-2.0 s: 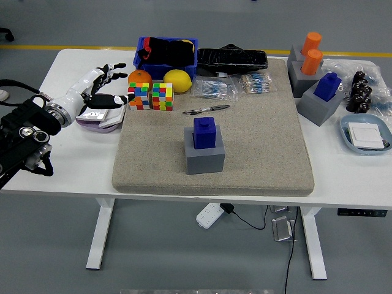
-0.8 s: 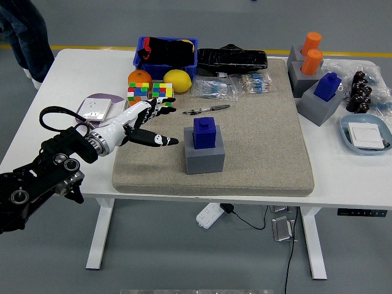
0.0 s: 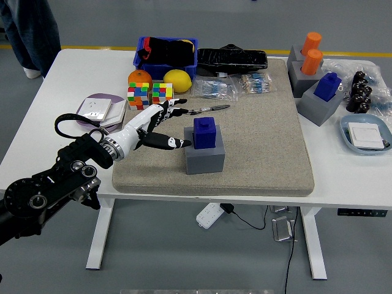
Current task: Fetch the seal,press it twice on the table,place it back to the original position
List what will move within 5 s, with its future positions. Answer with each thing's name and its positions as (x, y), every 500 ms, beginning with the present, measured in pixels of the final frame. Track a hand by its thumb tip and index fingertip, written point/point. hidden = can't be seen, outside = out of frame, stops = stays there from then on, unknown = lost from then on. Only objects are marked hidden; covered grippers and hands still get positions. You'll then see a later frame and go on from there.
blue square seal: (205, 133) (205, 133) (205, 133) (205, 133) (204, 133) (202, 128) (199, 117) (171, 99) (154, 119) (145, 127) (141, 135)
white and black robot hand: (190, 143)/(186, 100) (206, 145)/(203, 102) (208, 145)/(204, 105) (209, 145)/(207, 107) (210, 142)/(206, 107) (208, 134)/(204, 100) (205, 123)/(201, 88) (177, 105)/(172, 69) (160, 123)/(152, 94) (151, 130)/(142, 104) (148, 138)/(138, 112)

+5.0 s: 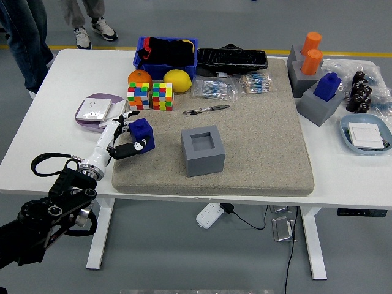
blue square seal: (141, 135) (140, 138) (149, 119) (174, 106) (195, 123) (202, 130) (202, 130) (203, 132) stops
white and black robot hand: (148, 138)/(138, 112) (146, 141)/(137, 116) (154, 123)/(146, 96) (178, 113)/(173, 80) (201, 129)/(198, 97) (207, 136)/(205, 104) (207, 136)/(205, 105) (207, 138)/(206, 107) (207, 140)/(205, 108) (206, 141)/(205, 109) (208, 148)/(204, 110)

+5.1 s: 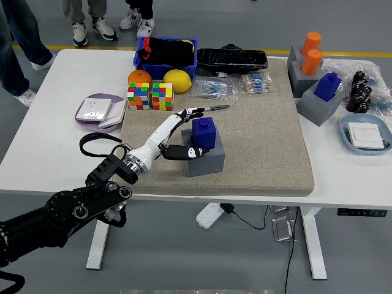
white and black robot hand: (209, 150)/(204, 110) (208, 143)/(197, 100) (184, 118)/(171, 85) (131, 84)/(112, 60) (98, 93)/(74, 71) (92, 98)/(67, 76) stops

